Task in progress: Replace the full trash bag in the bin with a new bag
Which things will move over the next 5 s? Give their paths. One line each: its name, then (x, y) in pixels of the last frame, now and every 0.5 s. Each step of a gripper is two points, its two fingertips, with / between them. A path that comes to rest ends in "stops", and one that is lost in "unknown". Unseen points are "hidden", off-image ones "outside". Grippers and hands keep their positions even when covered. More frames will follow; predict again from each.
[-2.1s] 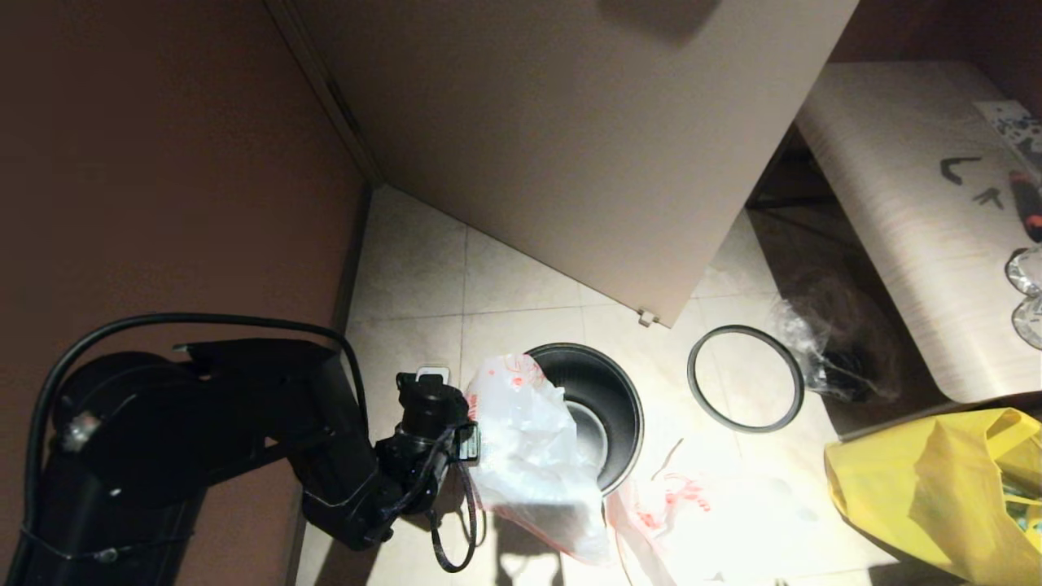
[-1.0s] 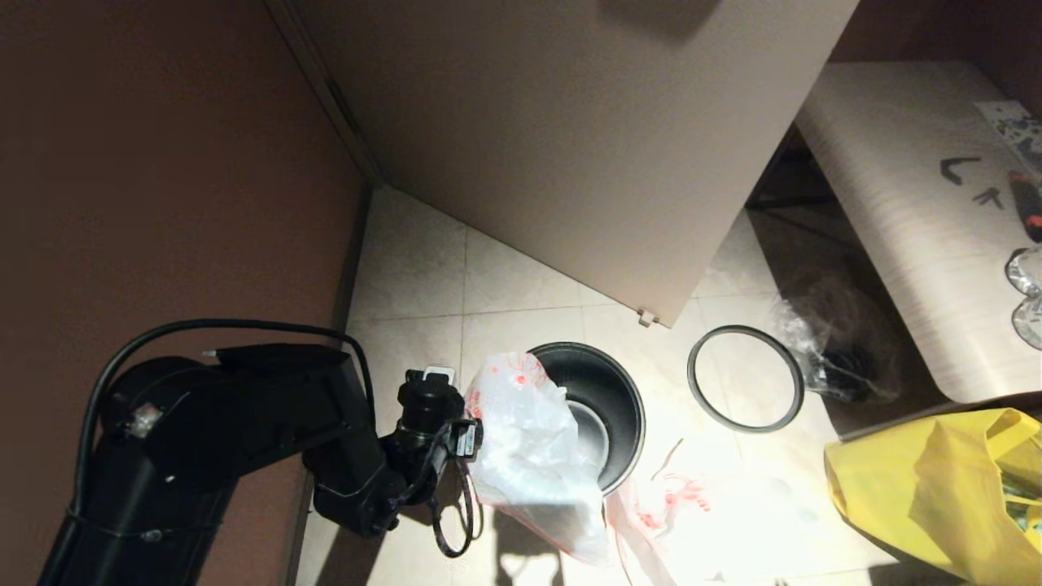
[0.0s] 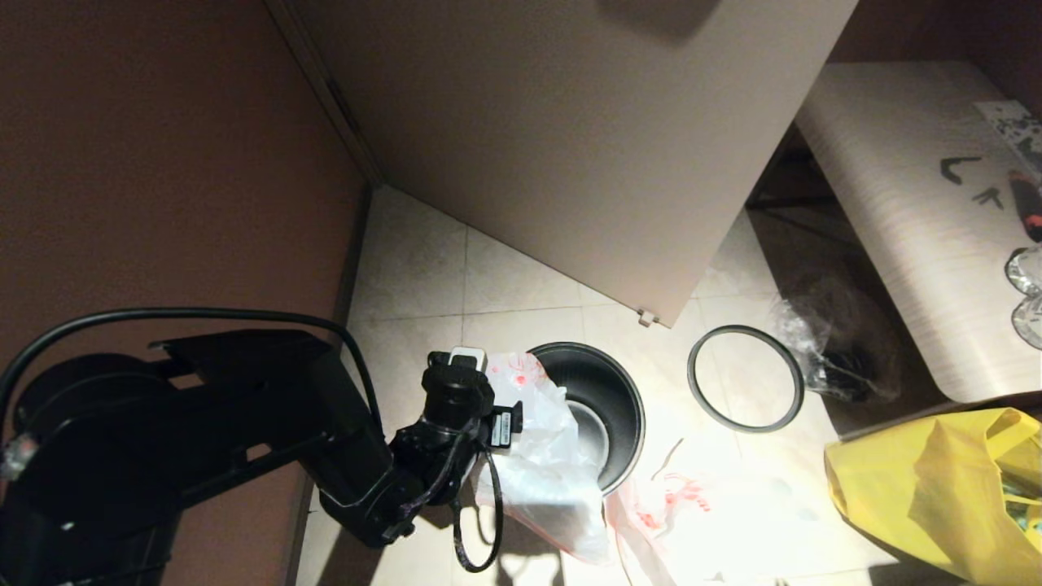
white plastic bag with red print: (534, 454) (534, 454) (537, 454) (549, 459) (545, 446) (547, 443) (554, 426) (564, 414) (565, 422) (557, 430) (557, 430)
robot's left gripper: (453, 399)/(518, 406) (476, 385)/(539, 393) (484, 392)/(531, 399) (501, 395)/(503, 395) (489, 386)/(490, 386) (521, 393)/(522, 394) (579, 379)/(580, 380) (630, 386)/(632, 387) (606, 404)/(607, 404) (573, 410)/(574, 410) (567, 412)/(568, 413)

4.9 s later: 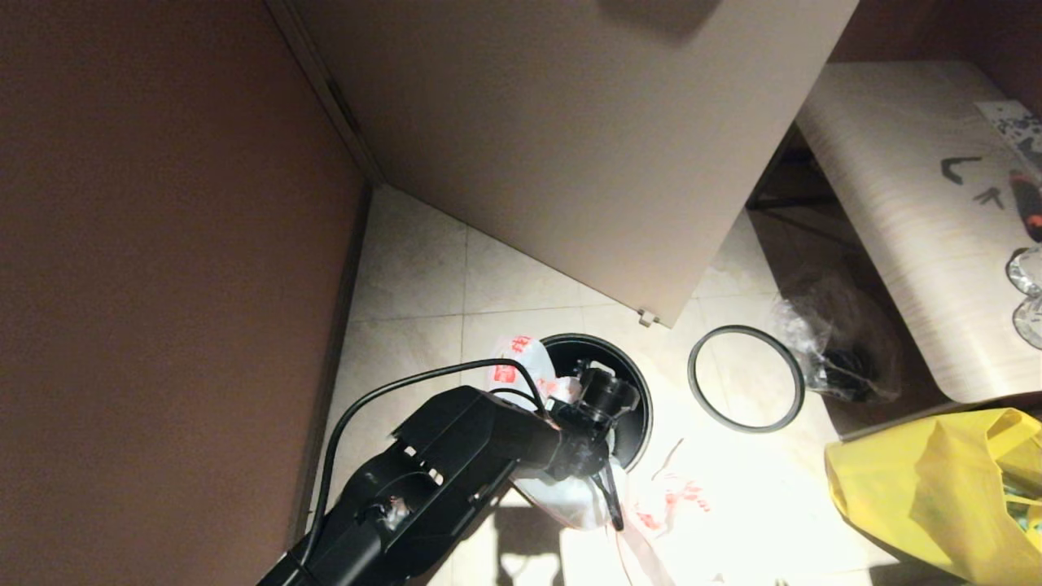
robot's left gripper: (569, 411)/(570, 412) (554, 394)/(574, 403) (506, 421)/(555, 440) (454, 441)/(513, 442) (458, 424)/(502, 428) (482, 414)/(518, 422) (483, 409)/(519, 416) (488, 407)/(520, 410) (482, 417)/(515, 420) (476, 414)/(511, 412) (475, 426)/(510, 425)

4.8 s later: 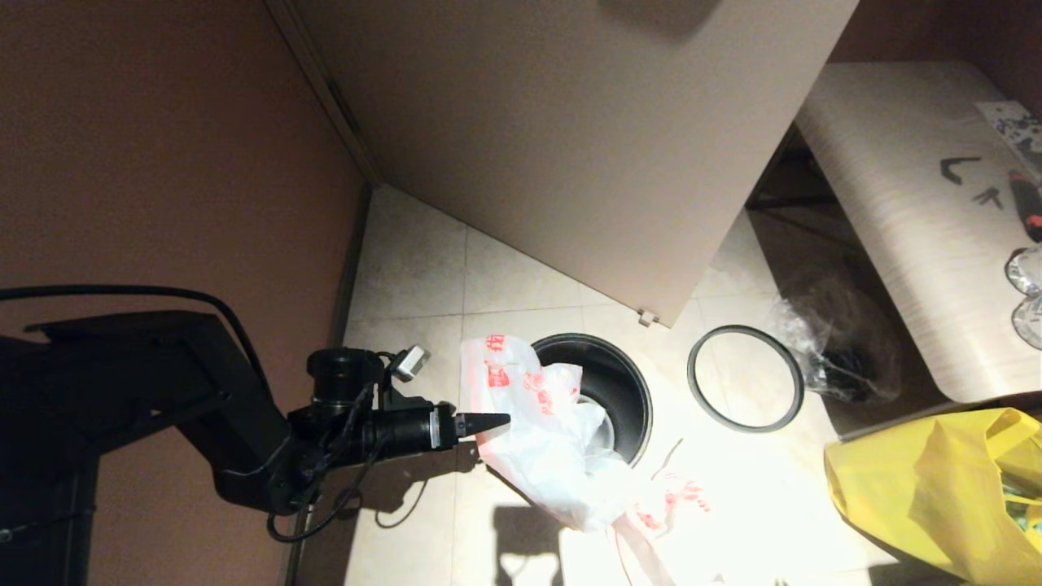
white plastic bag with red print: (544, 433) (547, 435) (551, 438) (556, 441) (564, 445) (570, 443) (571, 437) (570, 442) (568, 445) stops
robot's left gripper: (474, 421)/(508, 419) (481, 431)/(516, 431) (496, 435)/(513, 436) (534, 423)/(535, 423) (583, 390)/(584, 390) (621, 363)/(622, 363) (636, 365)/(637, 365) (633, 356)/(634, 356) (618, 375)/(619, 376) (553, 413)/(554, 414) (496, 434)/(525, 431)

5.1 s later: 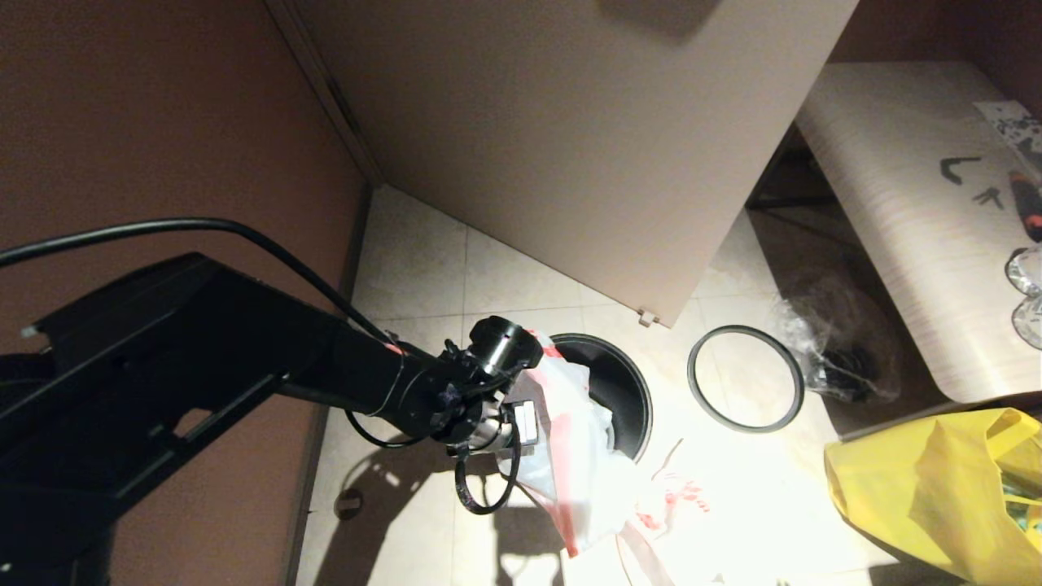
white plastic bag with red print: (560, 444) (557, 444) (558, 444) (551, 438) (527, 420) (525, 400) (518, 375) (511, 349) (509, 334) (511, 327) (510, 309)
black round trash bin: (571, 413) (571, 413) (574, 413) (567, 406) (541, 389) (537, 377) (529, 359) (521, 341) (518, 329) (520, 320) (522, 299)
robot's left gripper: (492, 437)/(526, 433) (485, 441)/(536, 429) (492, 445)/(526, 436) (485, 422)/(490, 421) (473, 414)/(478, 412) (475, 404)/(480, 401) (473, 382)/(477, 379) (472, 361)/(475, 358) (477, 352)/(480, 348) (470, 348)/(473, 343) (471, 327)/(473, 323)
robot's right gripper: outside outside outside outside outside (931, 264)/(933, 263) (672, 348)/(673, 347) (584, 380)/(585, 380) (542, 389)/(543, 388) (528, 409)/(529, 408) (546, 394)/(547, 393)

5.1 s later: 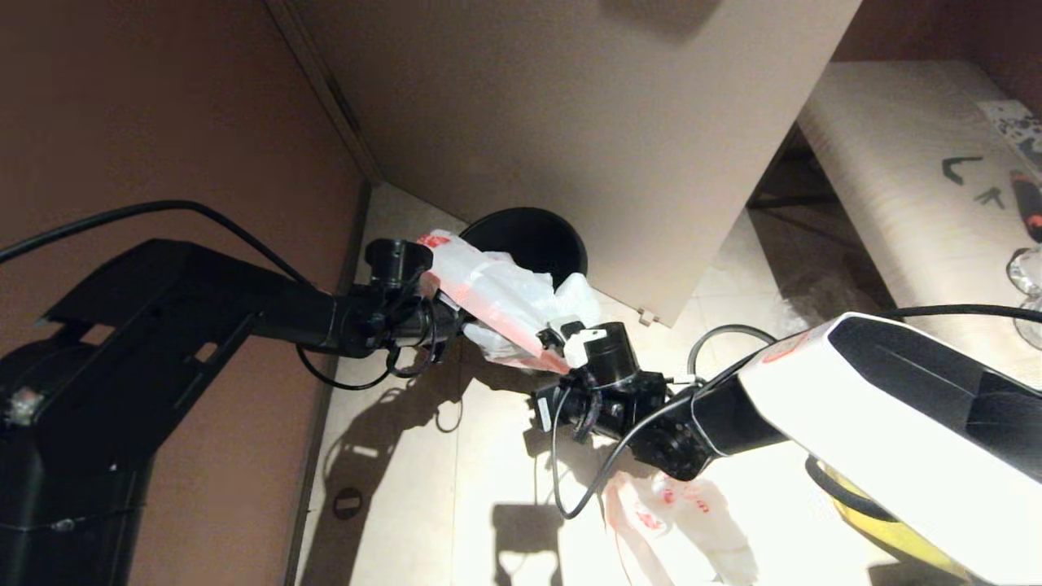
white plastic bag with red print: (510, 304) (510, 304) (511, 305) (514, 332) (520, 361) (527, 370) (537, 376) (543, 383) (549, 395) stops
black round trash bin: (523, 293) (523, 295) (523, 297) (526, 327) (531, 361) (529, 370) (536, 378) (541, 383) (549, 395) stops
robot's left gripper: (472, 324)/(475, 319) (474, 319)/(477, 314) (472, 330)/(474, 325) (478, 360)/(481, 356) (479, 393)/(483, 389) (483, 406)/(487, 402) (485, 414)/(490, 411) (491, 416)/(496, 412) (491, 428)/(496, 425) stops
robot's right gripper: (544, 384)/(545, 383) (551, 352)/(552, 352) (562, 342)/(563, 342) (589, 331)/(590, 331) (601, 347)/(603, 347) (611, 332)/(612, 332) (604, 312)/(605, 312) (596, 316)/(597, 316) (600, 318)/(601, 318) (598, 325)/(599, 325) (610, 340)/(612, 340)

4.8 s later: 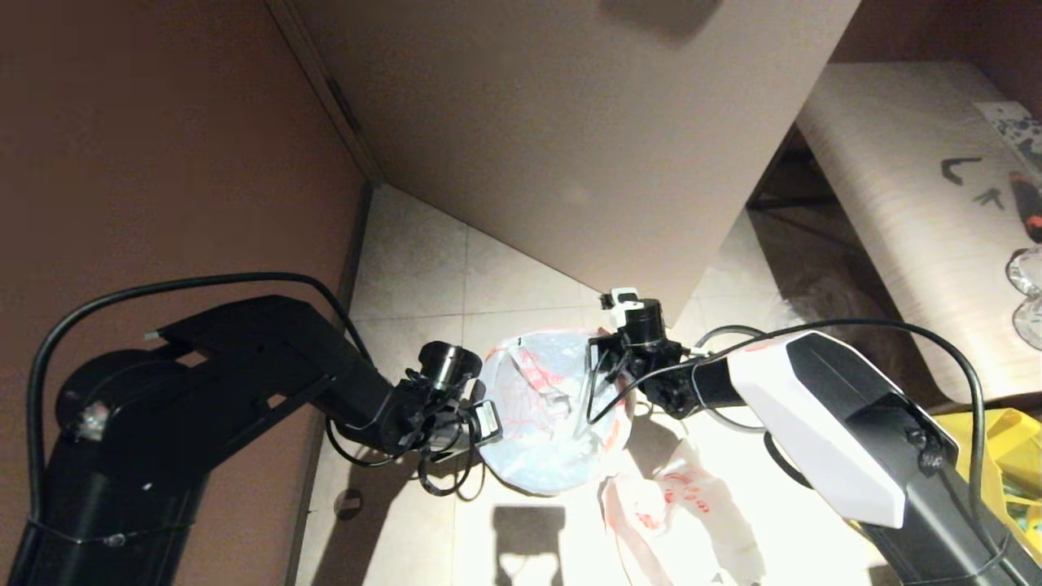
white plastic bag with red print: (554, 410) (542, 383) (531, 356) (531, 357) (531, 358) (531, 359) (530, 365) stops
black round trash bin: (554, 410) (542, 386) (531, 361) (531, 361) (531, 361) (531, 363) (530, 368) stops
robot's left gripper: (484, 435)/(489, 433) (481, 418)/(486, 416) (467, 386)/(471, 382) (466, 385)/(470, 382) (466, 385)/(470, 382) (465, 385)/(469, 382) (465, 393)/(469, 390) (453, 417)/(484, 400) (434, 447)/(480, 431) (497, 353)/(498, 352) (521, 383)/(522, 383)
robot's right gripper: (605, 339)/(606, 339) (606, 346)/(607, 346) (617, 338)/(618, 338) (602, 343)/(603, 343) (602, 370)/(603, 370) (604, 385)/(605, 385) (619, 385)/(620, 386) (620, 366)/(621, 366) (648, 370)/(649, 370) (676, 369)/(677, 369) (690, 372)/(691, 372)

